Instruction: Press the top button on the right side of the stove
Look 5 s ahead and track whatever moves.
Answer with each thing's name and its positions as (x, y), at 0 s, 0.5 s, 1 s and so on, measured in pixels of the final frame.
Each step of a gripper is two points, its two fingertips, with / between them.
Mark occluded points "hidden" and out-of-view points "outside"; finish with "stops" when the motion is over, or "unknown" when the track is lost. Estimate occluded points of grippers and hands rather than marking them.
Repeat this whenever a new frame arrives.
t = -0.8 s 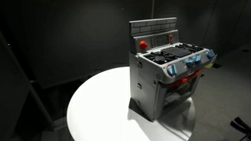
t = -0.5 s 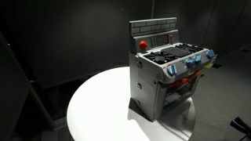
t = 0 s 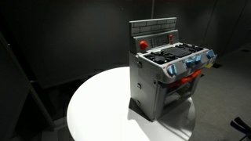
black robot gripper: outside outside outside (199, 23)/(212, 19) (187, 28)/(201, 24) (187, 27)/(201, 22) (186, 29)/(200, 24) (178, 34)/(192, 30) (176, 36)/(190, 32) (175, 37)/(188, 34) (173, 38)/(186, 34)

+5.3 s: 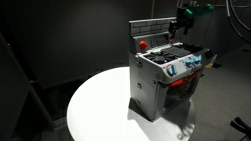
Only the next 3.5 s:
black robot gripper: (172, 38)/(185, 34) (172, 39)/(186, 35) (176, 40)/(189, 36) (181, 41)/(194, 37) (189, 41)/(202, 38) (206, 42)/(219, 38) (218, 43)/(231, 39) (224, 44)/(237, 39)

